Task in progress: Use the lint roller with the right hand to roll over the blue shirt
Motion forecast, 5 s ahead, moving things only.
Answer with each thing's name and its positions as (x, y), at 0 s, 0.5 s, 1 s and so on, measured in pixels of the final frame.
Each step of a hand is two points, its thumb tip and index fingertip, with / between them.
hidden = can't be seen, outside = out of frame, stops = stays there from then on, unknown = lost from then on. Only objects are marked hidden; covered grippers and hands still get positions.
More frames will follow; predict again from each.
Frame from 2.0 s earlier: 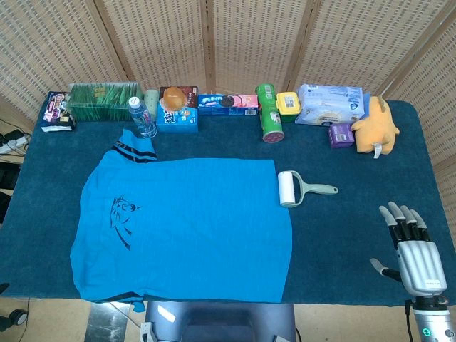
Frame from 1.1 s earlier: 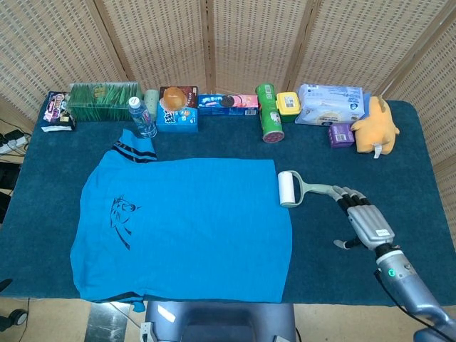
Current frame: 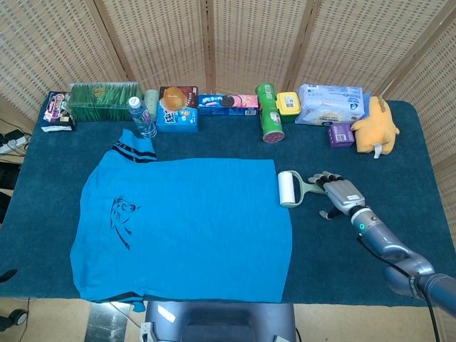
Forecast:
lint roller with pale green handle: (302, 189) (302, 190) (301, 191) (300, 192) (299, 192) (297, 193) (290, 190) (276, 185) (260, 187) (254, 187) (252, 188)
right robot hand: (321, 212)/(310, 180) (317, 208)/(308, 182) (315, 204)/(310, 185) (314, 202)/(309, 187) (312, 201)/(308, 187) (311, 199)/(306, 187) (307, 194)/(300, 183) (292, 185)/(284, 178) (278, 180)/(264, 180) (273, 175)/(254, 182) (273, 174)/(252, 183)

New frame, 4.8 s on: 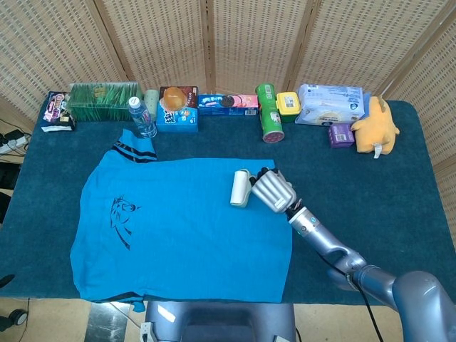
lint roller with pale green handle: (254, 187) (251, 190) (239, 193) (228, 197) (229, 199) (249, 198) (270, 194) (277, 194) (264, 195) (247, 201) (233, 208)
right robot hand: (276, 172)/(254, 182) (271, 175)/(249, 184) (255, 177)/(236, 187) (240, 180)/(223, 191) (240, 181)/(225, 193) (262, 180)/(247, 190) (286, 177)/(268, 187) (293, 177)/(275, 187) (276, 179)/(259, 189) (258, 186)/(242, 196) (243, 192)/(227, 203)

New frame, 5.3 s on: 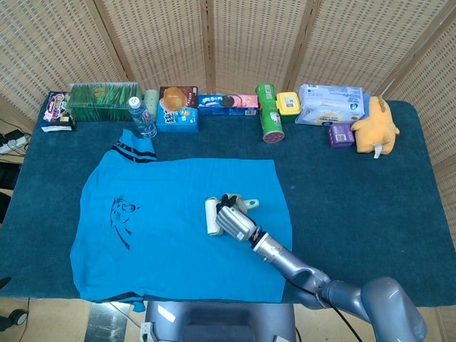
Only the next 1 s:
lint roller with pale green handle: (226, 212) (257, 190) (284, 190)
right robot hand: (236, 196)/(219, 207) (271, 172)/(252, 182) (299, 161)/(273, 167)

